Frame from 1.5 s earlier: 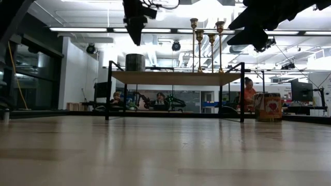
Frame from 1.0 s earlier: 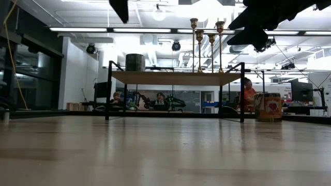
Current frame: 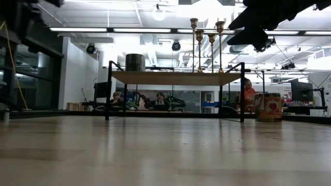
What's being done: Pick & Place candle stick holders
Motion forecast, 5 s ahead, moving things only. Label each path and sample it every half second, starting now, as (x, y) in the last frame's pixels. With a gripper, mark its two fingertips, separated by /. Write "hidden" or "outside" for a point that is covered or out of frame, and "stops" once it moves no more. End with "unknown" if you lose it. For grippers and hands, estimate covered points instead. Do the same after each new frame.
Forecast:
robot's left gripper: (21, 38)/(11, 29) outside outside outside outside outside outside outside outside outside outside

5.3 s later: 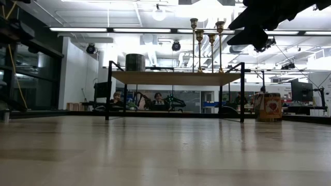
tin can with green label: hidden hidden (0, 80) (5, 75) (25, 48) (71, 37) (101, 45) (118, 87) (123, 98) (126, 101) (128, 105)
robot's left gripper: outside outside outside outside (43, 30)/(43, 30) (81, 24)/(81, 24) (107, 24)/(107, 24) (123, 29)/(122, 29) (122, 40)/(122, 40) (121, 64)/(121, 64) (117, 67)/(117, 67)

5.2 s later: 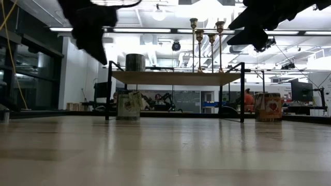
robot's left gripper: (106, 64)/(106, 64) (87, 69)/(87, 69) (92, 86)/(92, 86) (104, 99)/(104, 99) (112, 103)/(112, 103) (124, 102)/(124, 102) (129, 102)/(129, 102) (119, 100)/(119, 100) (110, 74)/(110, 74) (103, 61)/(103, 61) (106, 79)/(106, 79)

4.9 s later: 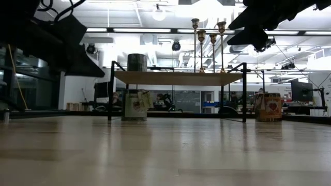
robot's left gripper: (104, 75)/(104, 75) (133, 91)/(137, 91) (141, 87)/(159, 84) (136, 105)/(154, 107) (141, 115)/(158, 118) (152, 123)/(170, 122) (136, 118)/(152, 121) (131, 113)/(148, 113) (127, 106)/(145, 105) (123, 101)/(146, 100) (124, 106)/(146, 105)

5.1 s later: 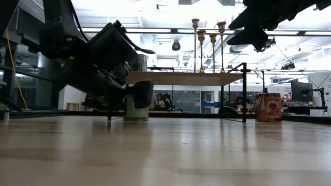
tin can with green label: (136, 105) (142, 105) (142, 105) (143, 105) (144, 105) (144, 105) (144, 105) (144, 105) (147, 105) (147, 105) (151, 105)
robot's left gripper: (126, 108)/(148, 107) (132, 108)/(154, 109) (132, 111)/(154, 111) (130, 110)/(152, 108) (126, 112)/(149, 111) (127, 113)/(151, 113) (127, 114)/(150, 114) (129, 113)/(152, 115) (134, 109)/(157, 109) (138, 106)/(160, 106) (142, 108)/(163, 107)

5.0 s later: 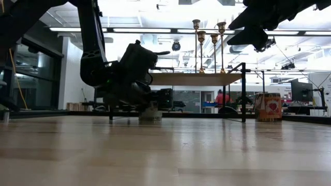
tin can with green label: (151, 105) (156, 106) (161, 76) (159, 41) (157, 37) (158, 47) (159, 56) (159, 62) (159, 64) stops
robot's left gripper: (142, 108)/(163, 107) (148, 107)/(169, 108) (157, 80)/(180, 79) (154, 33)/(177, 30) (154, 33)/(174, 31) (153, 45)/(172, 43) (153, 56)/(173, 57) (149, 61)/(167, 61) (152, 64)/(171, 65) stops

